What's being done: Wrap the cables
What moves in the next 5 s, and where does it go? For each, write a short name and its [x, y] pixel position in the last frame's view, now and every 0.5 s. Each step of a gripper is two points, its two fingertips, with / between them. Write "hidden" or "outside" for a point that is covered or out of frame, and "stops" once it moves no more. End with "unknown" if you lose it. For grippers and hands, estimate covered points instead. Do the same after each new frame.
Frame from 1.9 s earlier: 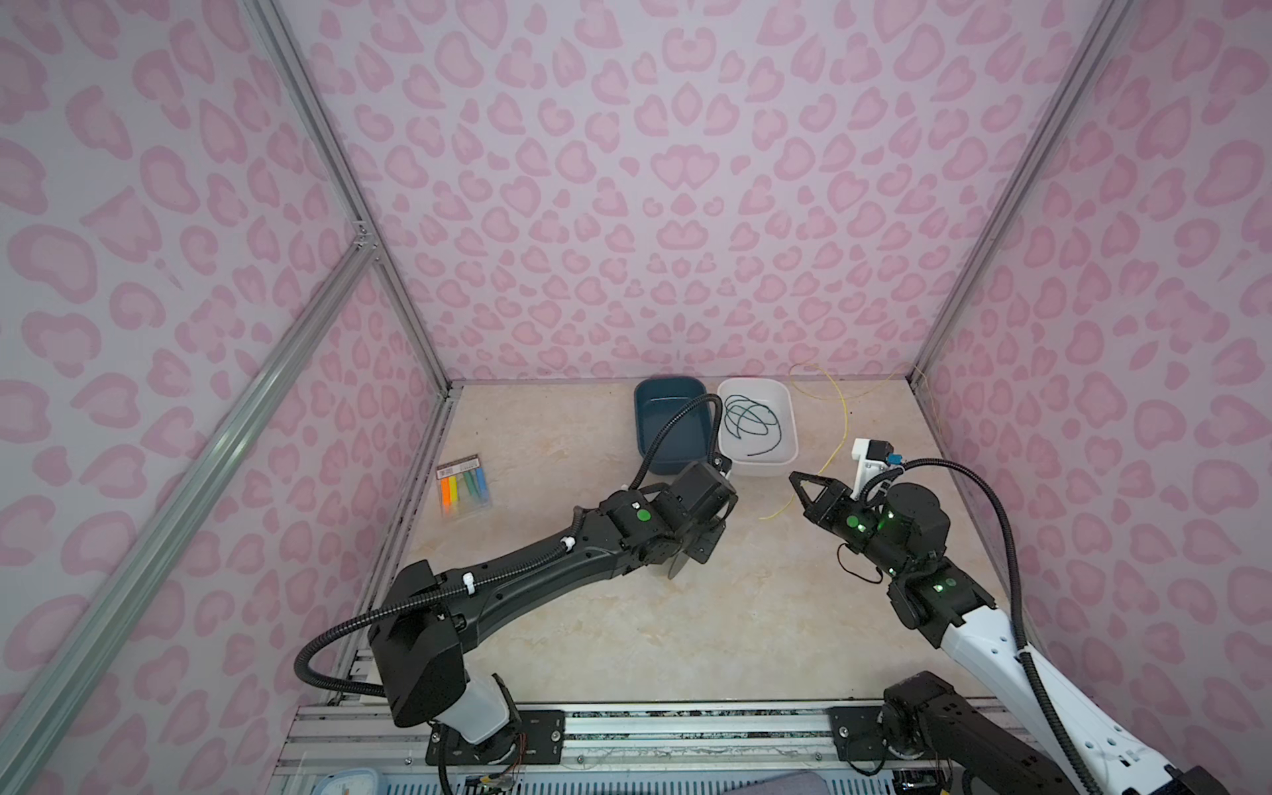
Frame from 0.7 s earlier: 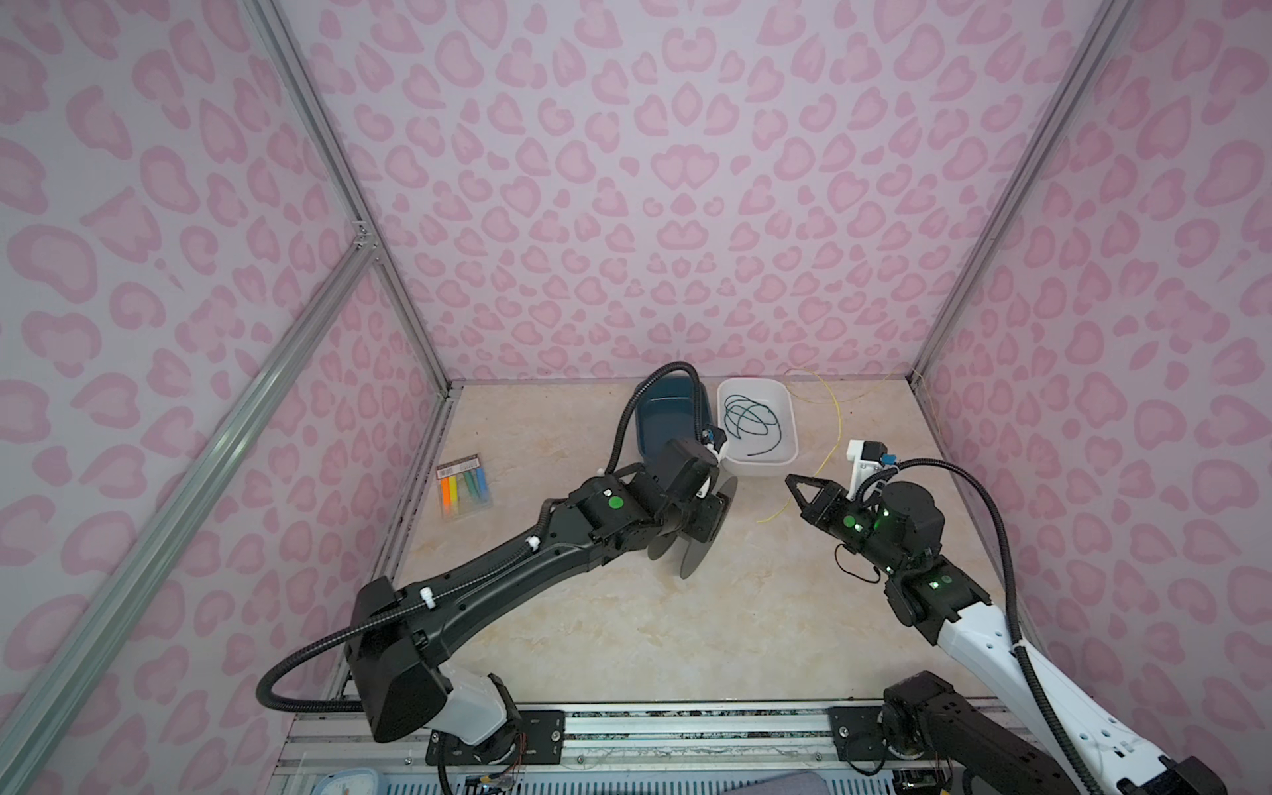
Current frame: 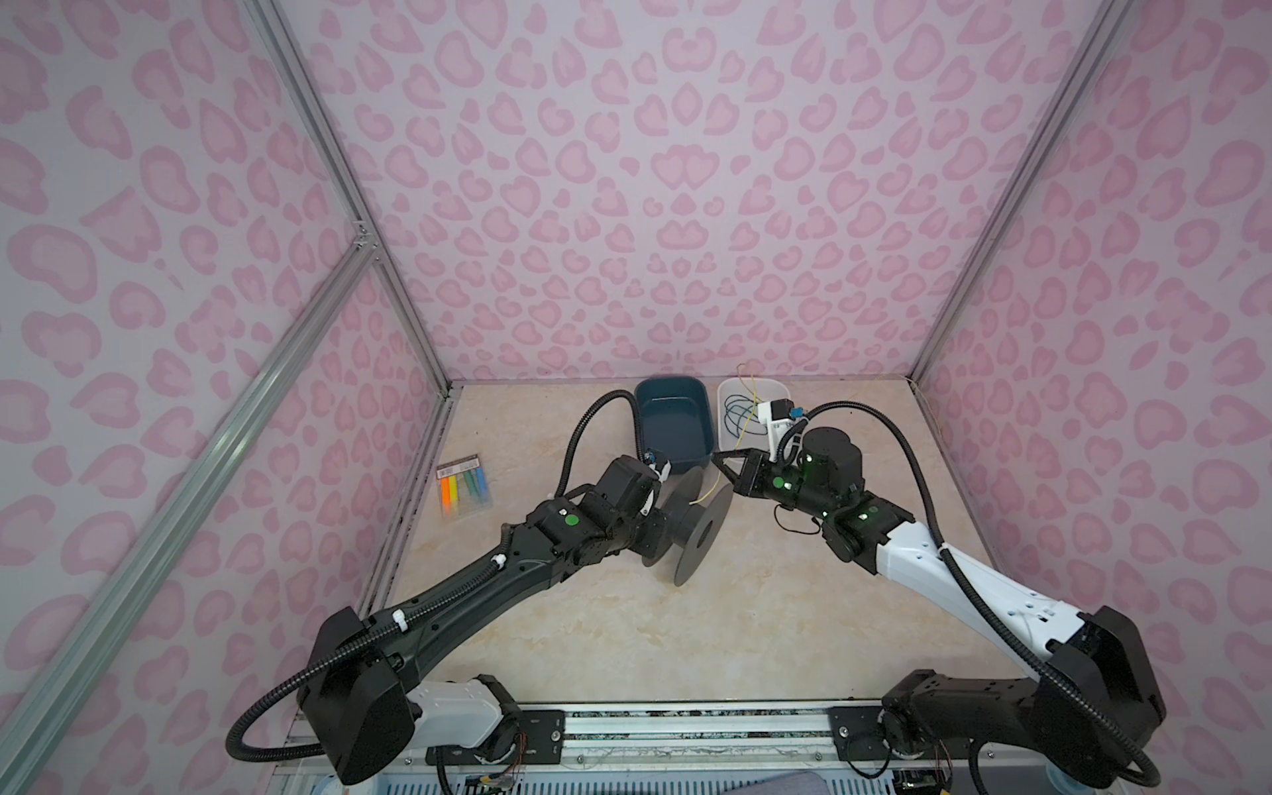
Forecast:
grey cable spool: [688, 523] [684, 526] [681, 530] [675, 539] [672, 547] [672, 554] [674, 558] [670, 558] [662, 549] stops
yellow cable: [753, 401] [733, 405] [714, 408] [704, 411] stops
robot's right gripper: [712, 457]/[713, 457] [693, 461]/[694, 461] [684, 466]/[685, 466] [674, 475]/[674, 475] [664, 479]/[665, 479] [661, 481]/[662, 481] [661, 484]/[662, 484] [661, 481]/[663, 481] [695, 462]/[709, 463] [850, 410]/[871, 427] [870, 391]/[886, 411]

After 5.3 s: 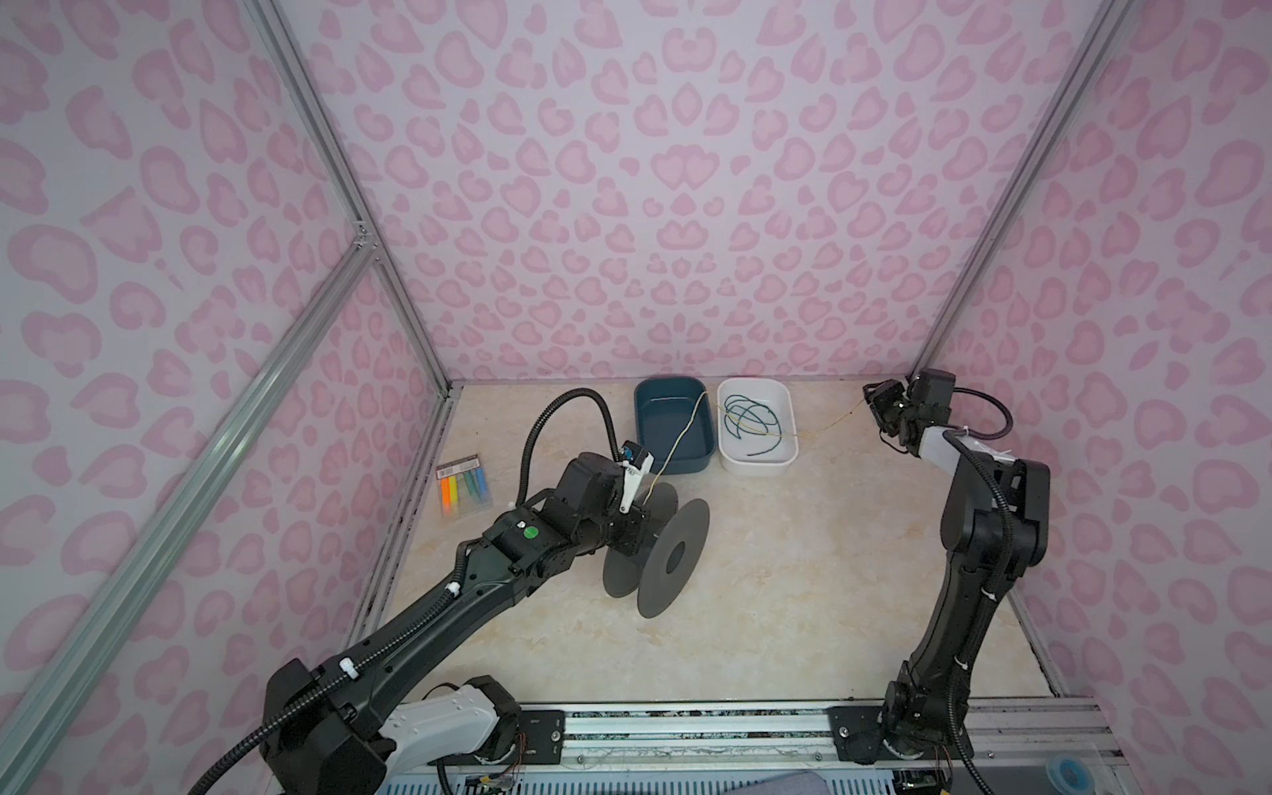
grey cable spool: [656, 549] [651, 552] [647, 543] [621, 519] [606, 481] [604, 437] [595, 384] [584, 329] [598, 329] [593, 332] [566, 299]
yellow cable: [702, 403] [703, 405] [700, 394] [676, 376] [669, 370] [679, 373] [678, 407] [676, 446] [691, 427] [694, 427] [666, 500]
robot's left gripper: [644, 510]/[647, 511] [637, 513]/[640, 515] [636, 503]/[639, 505] [607, 485]/[610, 487] [567, 446]/[570, 447] [571, 407]/[574, 407] [551, 347]/[554, 347] [540, 309]/[543, 308] [549, 303]/[551, 302] [550, 310]/[553, 310] [515, 284]/[518, 283]
robot's right gripper: [865, 386]/[873, 403] [865, 379]/[865, 381] [874, 364]/[874, 365] [870, 345]/[871, 346] [861, 360]/[862, 360] [840, 381]/[841, 382] [815, 424]/[816, 424] [778, 469]/[779, 469] [807, 464]/[809, 464] [803, 462]/[805, 463] [750, 515]/[751, 515]

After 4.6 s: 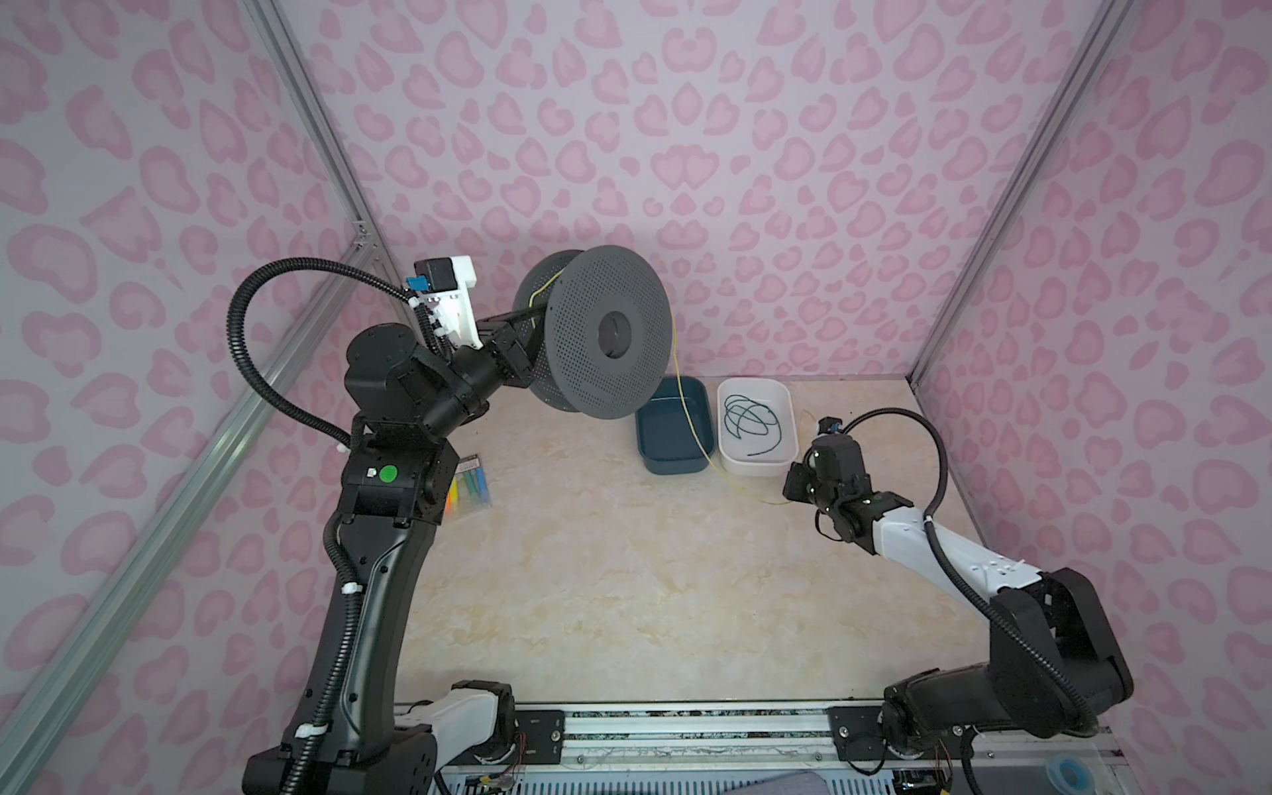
grey cable spool: [592, 332] [562, 294] [606, 325] [650, 359] [673, 396] [677, 441] [679, 480] [679, 493] [678, 501] [668, 505] [661, 499]
yellow cable: [694, 427] [662, 511] [695, 521] [740, 411] [809, 296] [851, 264] [846, 260] [843, 261] [843, 262] [839, 264] [849, 269]
robot's left gripper: [543, 307]/[546, 307] [514, 284]/[517, 283] [569, 307]/[572, 307] [634, 336]/[637, 336] [656, 362]/[659, 362] [663, 442]/[666, 443] [655, 481]/[658, 482] [653, 503]/[655, 504] [644, 521]/[647, 522] [634, 529]/[637, 530] [621, 518]/[625, 519]
robot's right gripper: [795, 471]/[797, 471] [748, 517]/[749, 517] [733, 494]/[735, 493] [738, 392]/[740, 392] [790, 290]/[792, 289] [843, 219]/[845, 219] [842, 210]/[843, 210] [847, 224]/[848, 224] [842, 222]/[842, 223] [839, 222]/[840, 223] [863, 220]/[864, 221]

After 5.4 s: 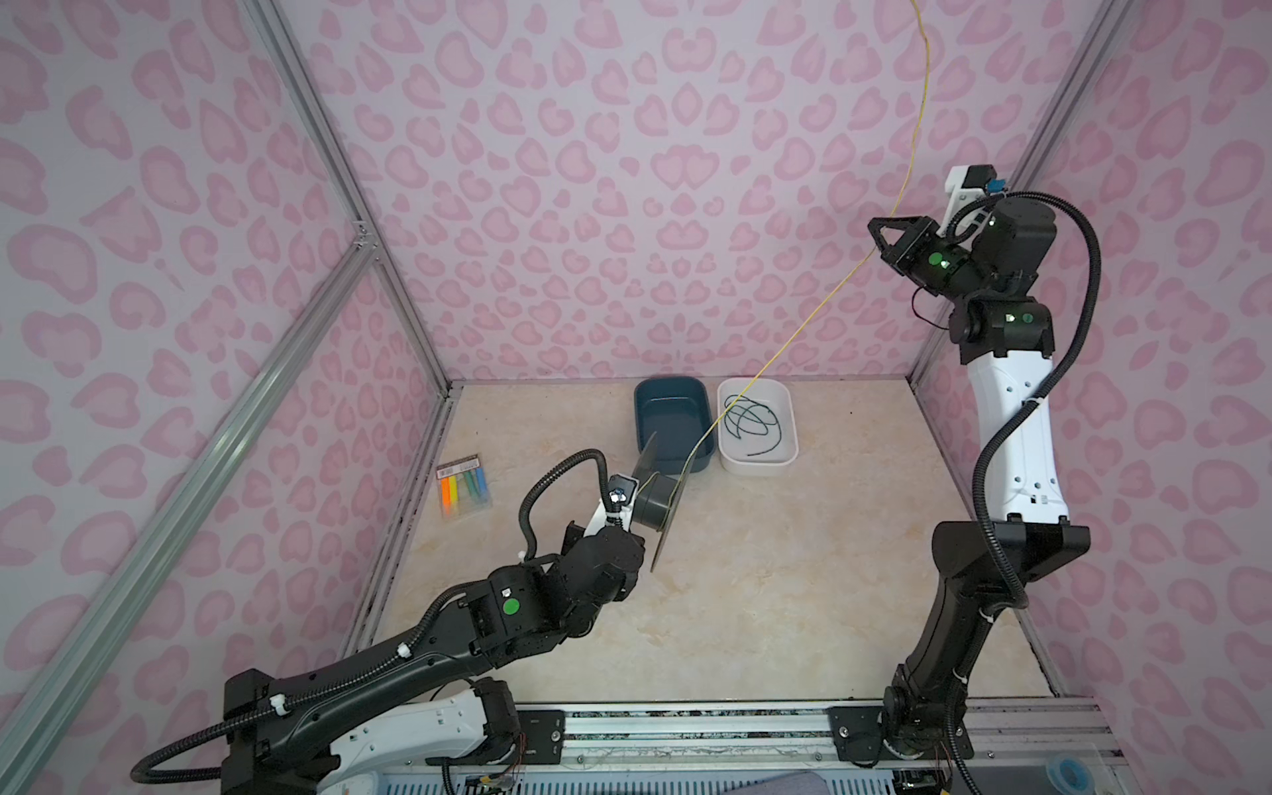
grey cable spool: [658, 501] [660, 505] [668, 511] [664, 525] [641, 532] [620, 489] [631, 378] [635, 326] [621, 304] [628, 313] [639, 334]
yellow cable: [855, 272] [877, 272] [906, 278] [895, 293] [834, 326] [780, 364] [771, 360] [741, 386] [711, 449] [687, 449] [697, 432]
robot's left gripper: [619, 518]/[622, 519] [619, 522]/[622, 523] [626, 526]/[630, 527] [633, 534]/[636, 535] [598, 545]/[600, 547] [578, 510]/[582, 512] [588, 394]/[592, 396] [588, 342]/[591, 342] [598, 327]/[601, 327] [608, 338]/[611, 338] [619, 339]/[622, 338]
robot's right gripper: [878, 220]/[878, 221] [914, 209]/[914, 210] [972, 198]/[972, 199] [985, 199]/[985, 200] [903, 218]/[904, 219] [868, 298]/[869, 299] [857, 355]/[858, 355] [809, 407]/[811, 407] [753, 455]/[755, 456] [712, 476]/[713, 476] [715, 461]/[716, 460]

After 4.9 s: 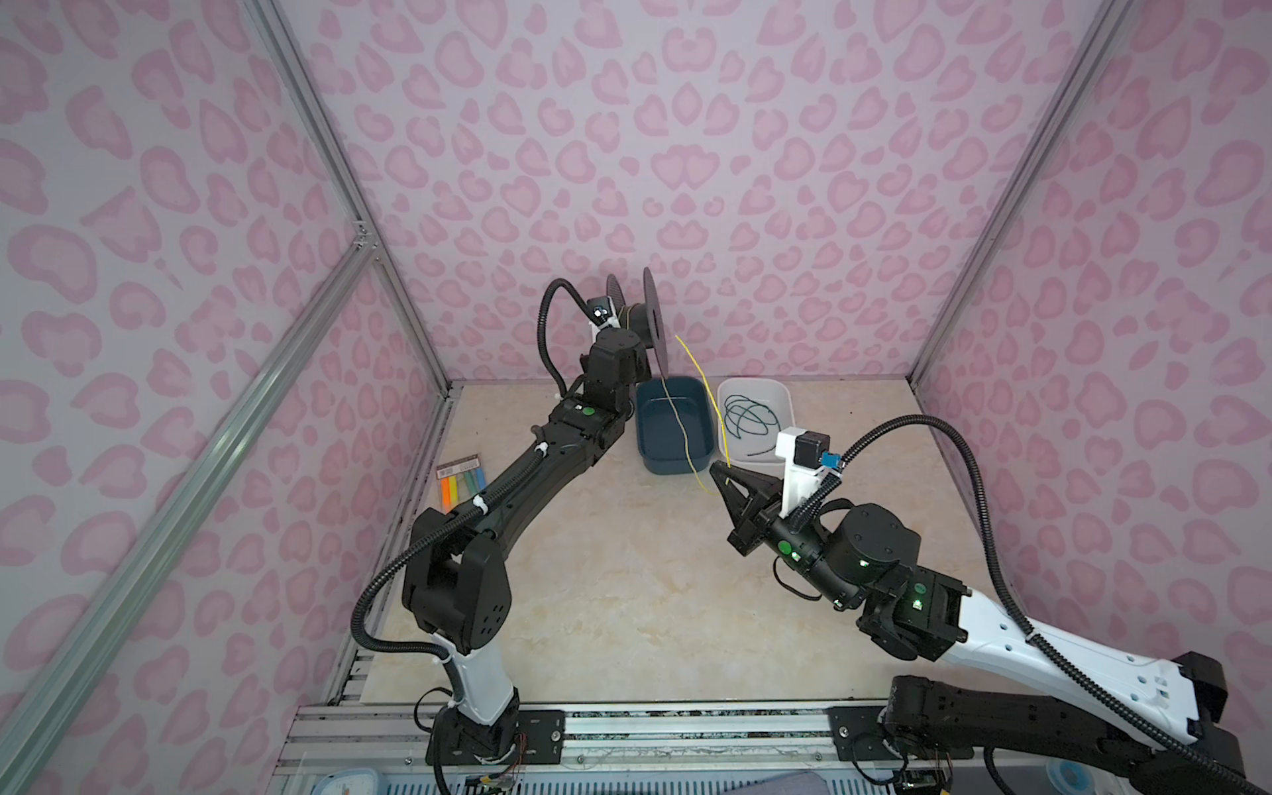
grey cable spool: [634, 328] [660, 360] [693, 423] [714, 474] [702, 502] [695, 512] [700, 516] [700, 521] [692, 521] [677, 475] [675, 404]
yellow cable: [692, 441] [718, 393] [734, 356] [743, 385] [733, 404] [727, 415] [733, 419] [741, 433] [737, 449] [728, 437] [715, 421]
robot's left gripper: [615, 337]/[618, 337] [638, 360]/[641, 361] [672, 421]/[675, 422] [691, 472]/[694, 474] [676, 508]/[679, 509] [668, 522]/[671, 524] [676, 527]/[679, 528] [674, 533]/[677, 534] [663, 531]/[666, 533] [634, 482]/[637, 483] [638, 412]/[641, 412]
robot's right gripper: [712, 468]/[712, 468] [724, 379]/[726, 378] [736, 299]/[737, 299] [752, 278]/[753, 278] [738, 290]/[739, 290] [735, 295]/[736, 295] [740, 294]/[741, 294] [757, 304]/[758, 304] [791, 336]/[792, 336] [799, 376]/[800, 377] [773, 420]/[774, 421]

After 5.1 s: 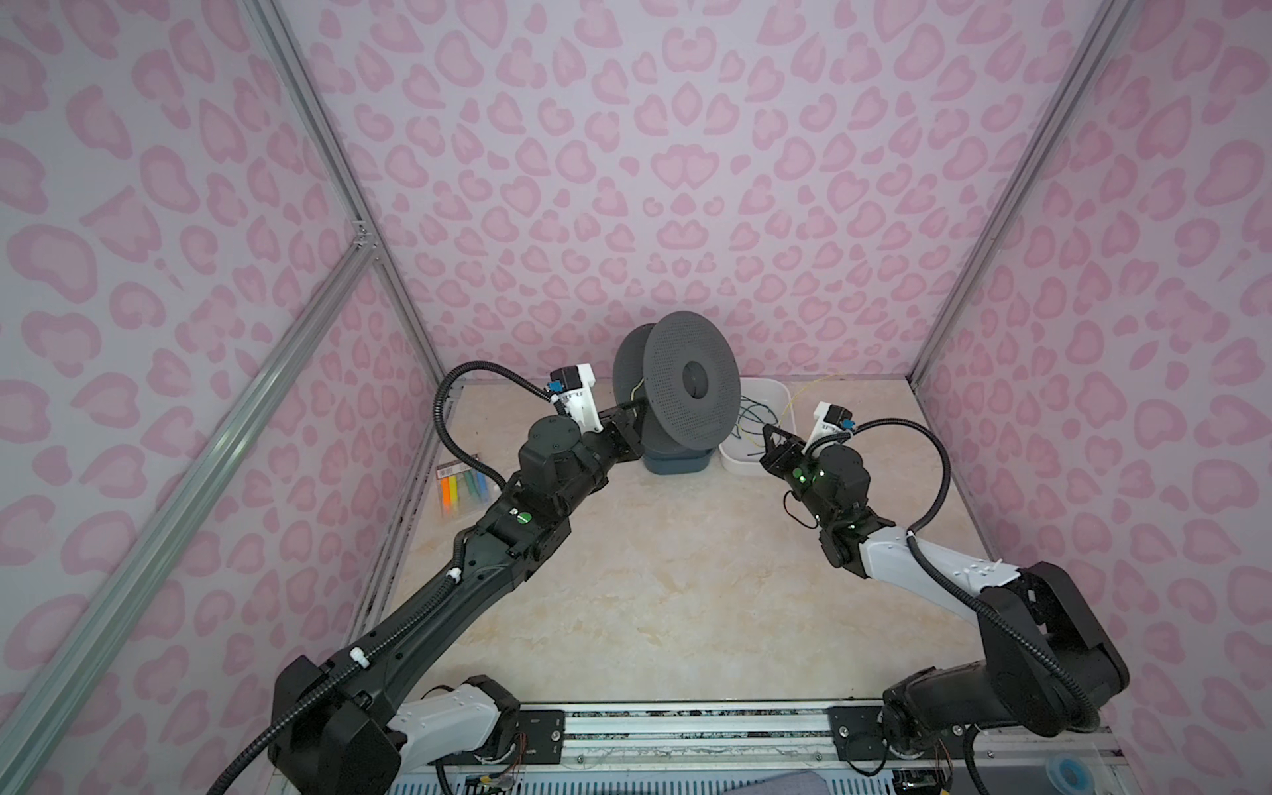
grey cable spool: [676, 384] [690, 354] [699, 391] [708, 428] [715, 461] [723, 469] [727, 475] stops
yellow cable: [712, 417] [715, 403] [717, 410] [719, 417] [727, 437] [731, 445] [739, 449] [743, 451] stops
robot's left gripper: [641, 401]/[643, 400] [664, 375]/[667, 375] [690, 408]/[693, 408] [689, 445]/[692, 445] [690, 477]/[693, 477] [697, 492]/[700, 493] [699, 500]/[702, 501] stops
robot's right gripper: [765, 428]/[765, 428] [734, 426]/[734, 426] [717, 404]/[718, 403] [716, 398]/[717, 397] [728, 401]/[729, 400] [735, 401]/[737, 400] [749, 390]/[750, 390] [758, 377]/[759, 377] [766, 364]/[767, 364] [769, 360]/[770, 360] [774, 354]/[775, 354]

